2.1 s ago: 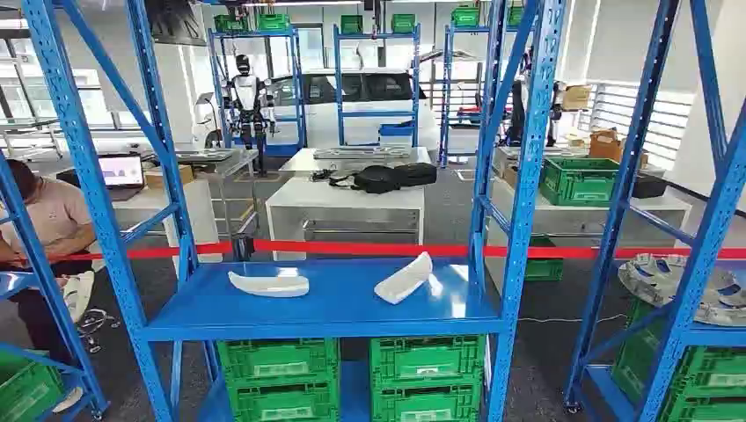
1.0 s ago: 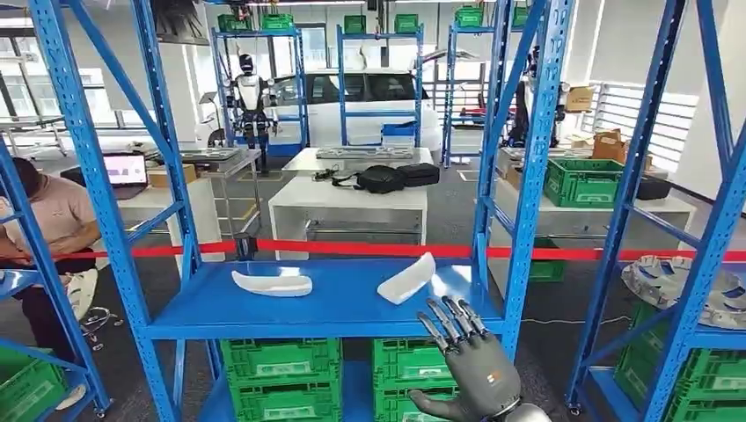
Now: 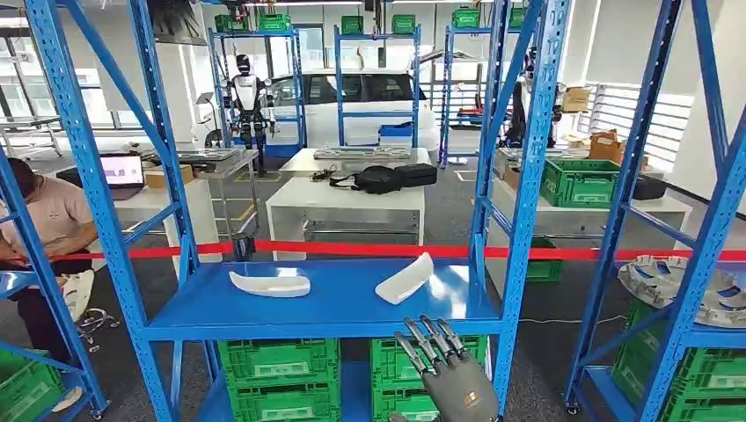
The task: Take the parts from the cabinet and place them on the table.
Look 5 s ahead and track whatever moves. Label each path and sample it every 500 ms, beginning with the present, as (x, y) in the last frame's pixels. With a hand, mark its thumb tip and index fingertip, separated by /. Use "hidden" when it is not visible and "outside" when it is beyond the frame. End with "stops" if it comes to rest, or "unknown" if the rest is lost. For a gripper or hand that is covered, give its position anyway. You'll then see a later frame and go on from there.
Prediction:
white plastic mirror cover: (406, 279) (405, 280) (395, 280) (396, 284) (398, 288) (401, 293) (407, 300) (407, 309) (410, 310) (401, 315) (405, 321)
right robot hand: (390, 416)/(395, 333) (391, 417)/(397, 335) (394, 420)/(400, 338) (391, 411)/(400, 332) (390, 411)/(400, 330) (390, 410)/(400, 328) (391, 408)/(400, 326) (398, 399)/(412, 320) (429, 374)/(459, 309) (441, 373)/(473, 313) (430, 385)/(456, 319)

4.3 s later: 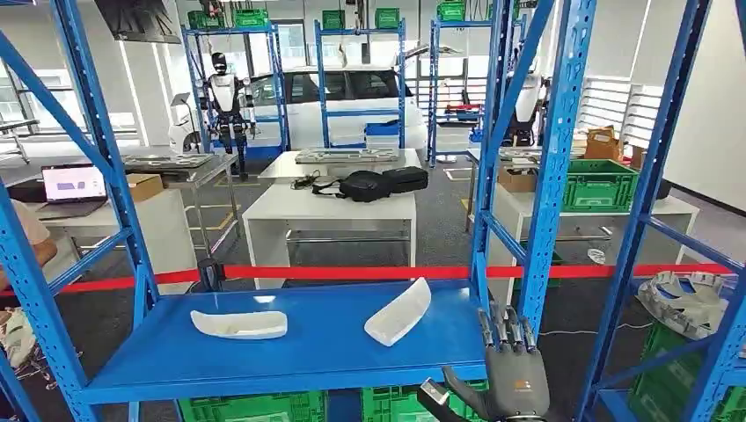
white plastic mirror cover: (400, 312) (403, 319) (407, 325) (411, 336) (404, 342) (415, 347) (402, 354) (415, 363) (415, 374) (410, 384) (404, 395)
right robot hand: (445, 368)/(480, 310) (435, 380)/(463, 317) (424, 393)/(446, 324) (415, 406)/(431, 332) (415, 417)/(427, 343) (414, 415)/(427, 343) (407, 418)/(417, 346) (396, 420)/(397, 348) (397, 420)/(397, 350) (400, 420)/(403, 353) (404, 420)/(408, 355)

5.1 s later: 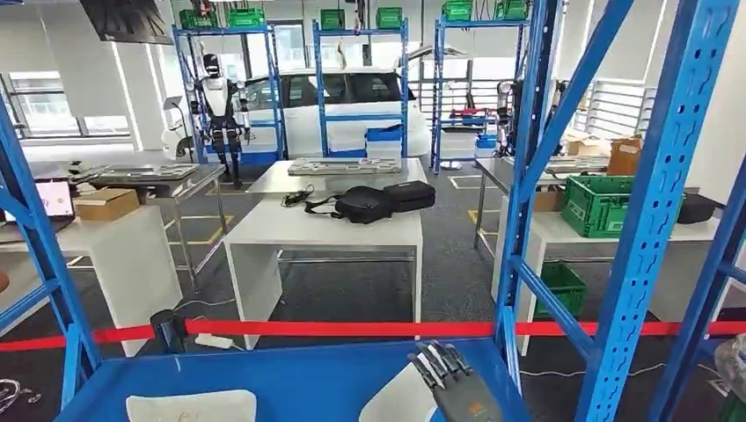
white plastic mirror cover: (403, 398) (407, 401) (411, 404) (415, 406) (416, 406) (416, 406) (416, 406) (416, 406) (419, 407) (432, 412) (459, 420)
right robot hand: (404, 420)/(409, 356) (405, 420)/(409, 370) (405, 420)/(408, 385) (407, 420)/(410, 399) (411, 420)/(414, 404) (412, 420)/(416, 408) (407, 420)/(402, 415) (403, 420)/(391, 418) (409, 420)/(396, 420) (418, 420)/(406, 420) (433, 420)/(420, 420)

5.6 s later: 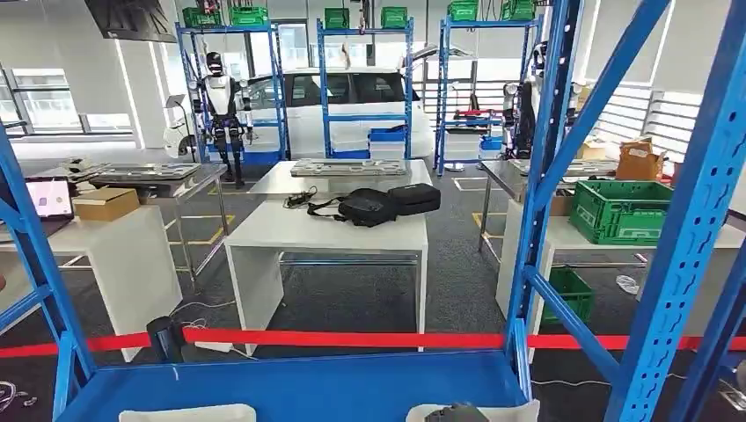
white plastic mirror cover: (471, 420) (464, 351) (447, 328) (432, 316) (418, 312) (424, 312) (433, 314) (425, 313) (380, 304) (301, 307) (301, 308)
right robot hand: (432, 420)/(420, 420) (428, 372)/(421, 352) (412, 354)/(407, 337) (397, 347)/(392, 331) (382, 347)/(377, 332) (390, 350)/(384, 333) (401, 353)/(394, 336) (395, 356)/(388, 339) (355, 352)/(346, 336) (280, 368)/(270, 350) (280, 370)/(268, 352)

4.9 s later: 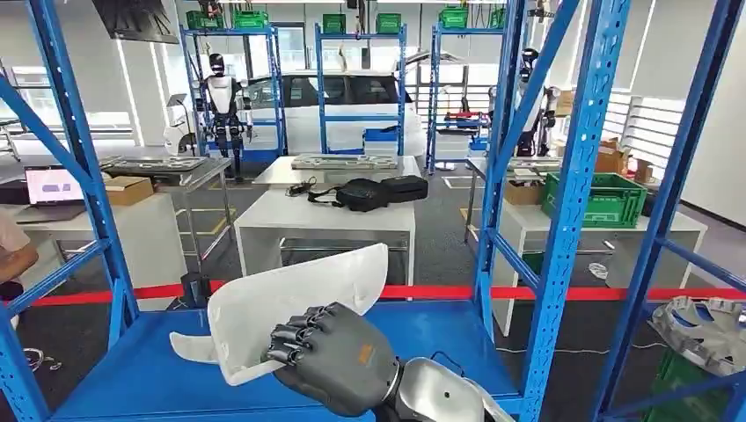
white plastic mirror cover: (295, 310) (345, 297) (401, 286) (413, 286) (418, 286) (421, 286) (423, 287) (423, 290) (418, 290) stops
right robot hand: (275, 372)/(263, 354) (322, 355)/(311, 337) (374, 340)/(365, 323) (386, 339)/(376, 322) (390, 337)/(380, 321) (391, 338)/(382, 321) (393, 339)/(384, 323) (393, 344)/(384, 326) (386, 346)/(377, 329) (385, 349)/(376, 331) (385, 353)/(375, 335)

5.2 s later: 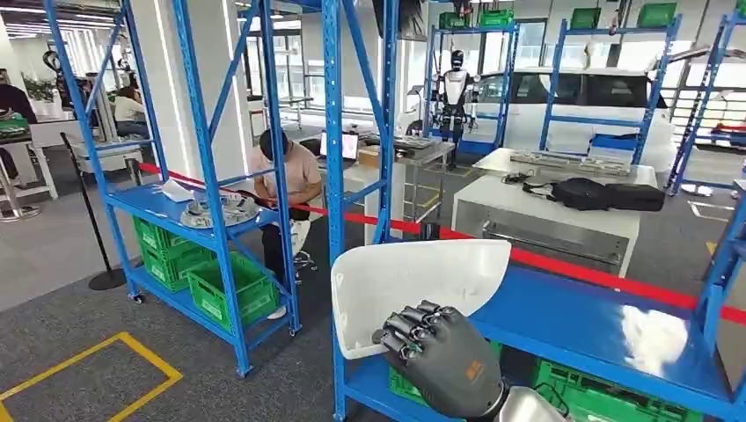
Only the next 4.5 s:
white plastic mirror cover: (415, 294) (421, 318) (433, 342) (441, 352) (441, 333) (441, 316) (443, 315) (448, 320) (450, 320) (444, 302)
right robot hand: (386, 354)/(374, 337) (390, 381)/(380, 363) (400, 407)/(389, 389) (408, 416)/(396, 398) (410, 394)/(398, 376) (407, 372)/(397, 354) (409, 372)/(400, 354) (415, 380)/(405, 362) (419, 384)/(408, 366) (413, 366)/(401, 350)

